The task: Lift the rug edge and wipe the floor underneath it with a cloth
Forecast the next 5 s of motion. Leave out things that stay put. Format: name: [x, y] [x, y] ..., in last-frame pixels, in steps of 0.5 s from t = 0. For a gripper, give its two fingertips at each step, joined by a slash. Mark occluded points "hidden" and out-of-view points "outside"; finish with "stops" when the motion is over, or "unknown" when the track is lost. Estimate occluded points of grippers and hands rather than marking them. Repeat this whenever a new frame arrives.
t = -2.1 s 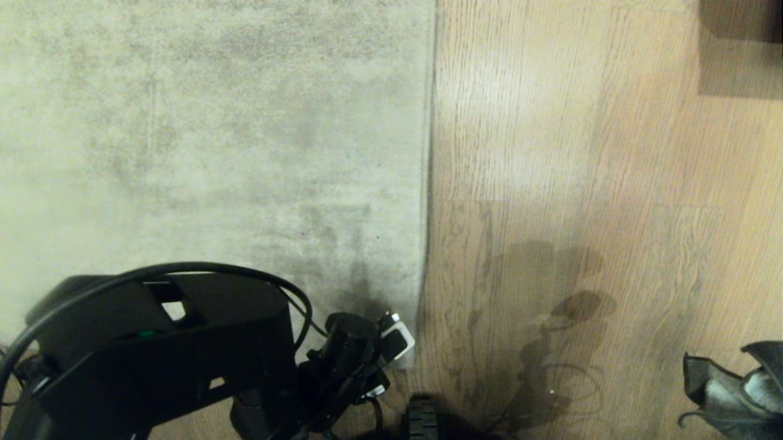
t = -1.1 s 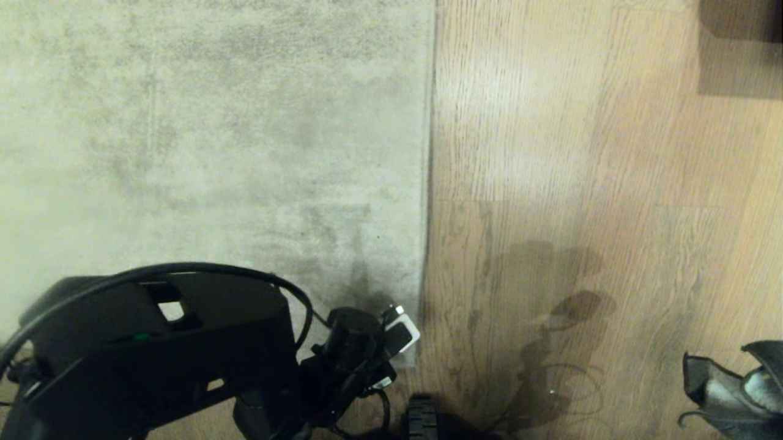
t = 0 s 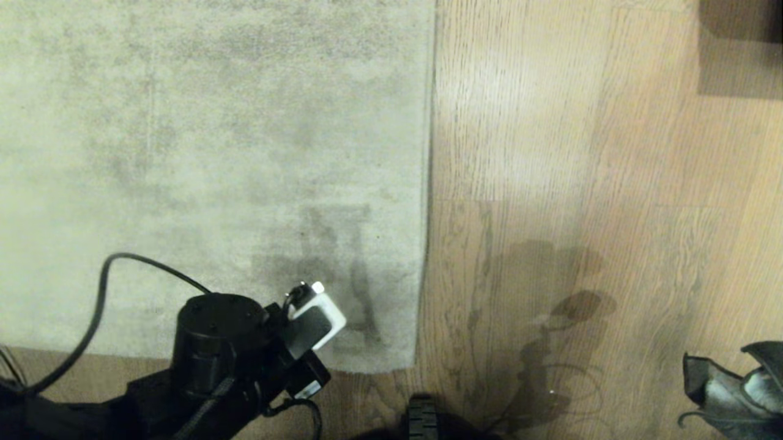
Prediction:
robot's left gripper: [332, 325]/[333, 326] [292, 329]/[294, 330] [266, 337]/[268, 338] [244, 357]/[245, 359] [214, 376]/[215, 378] [170, 408]/[172, 409] [141, 420]/[143, 421] [131, 434]/[133, 435] outside outside outside

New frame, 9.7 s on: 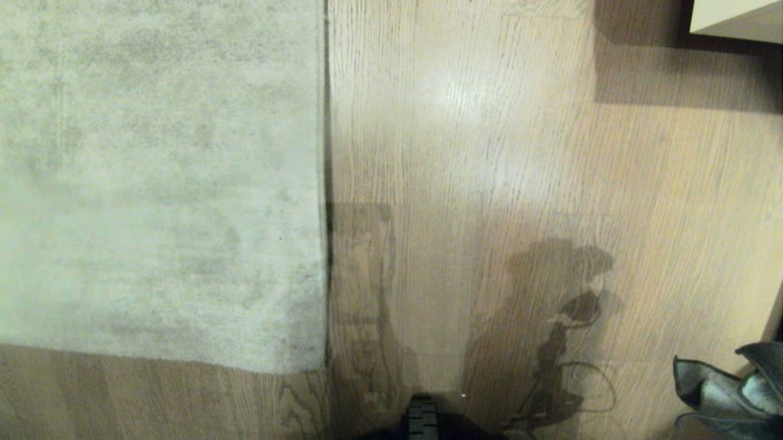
dark gray cloth: [735, 395] [736, 395] [736, 395] [737, 384] [738, 366] [740, 348] [740, 312] [739, 267] [736, 240] [728, 214] [710, 210]
robot's right gripper: outside outside outside outside outside outside outside outside outside outside [756, 211]/[759, 211]

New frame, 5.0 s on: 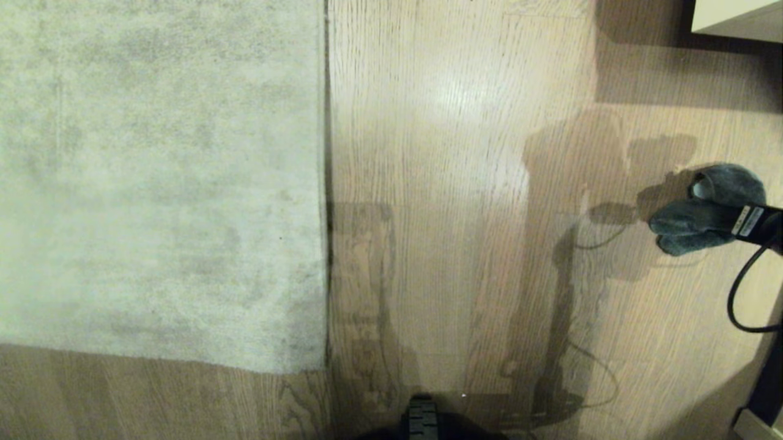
robot's right gripper: [756, 211]/[759, 211] [728, 213]/[752, 218] [719, 213]/[773, 226] [734, 237]/outside [751, 264]/outside outside outside outside outside outside outside

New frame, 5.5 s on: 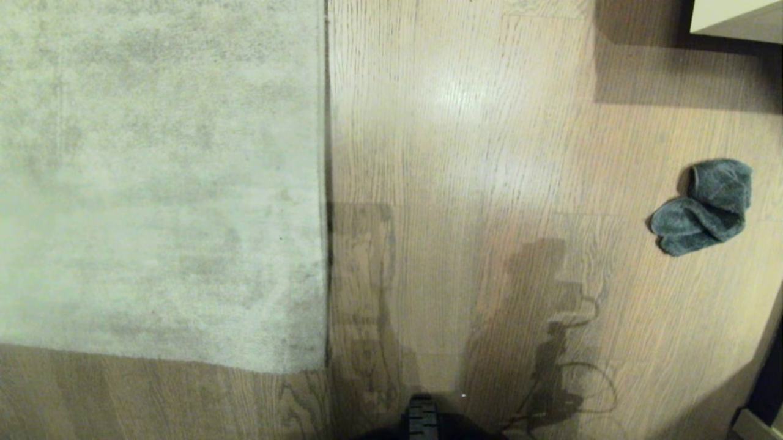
dark gray cloth: [705, 208] [705, 208] [705, 208] [705, 208] [705, 208] [705, 208] [705, 208] [705, 208] [705, 208] [705, 209] [684, 211]

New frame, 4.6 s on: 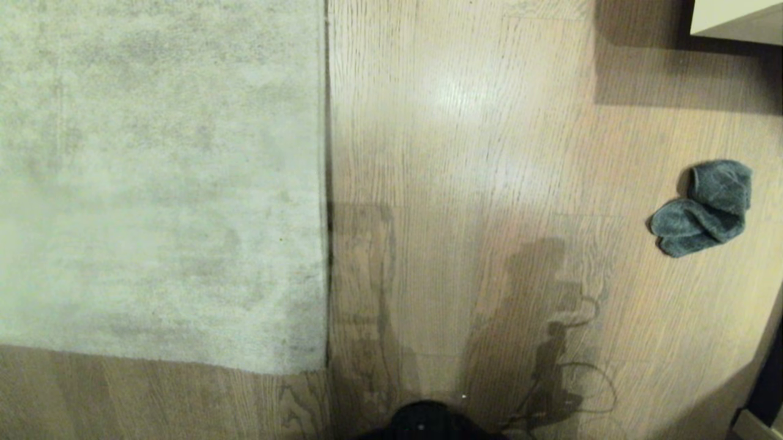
dark gray cloth: [705, 209] [679, 212] [674, 214] [674, 214] [668, 217] [648, 228] [626, 242] [608, 257] [595, 271] [585, 286] [575, 301]

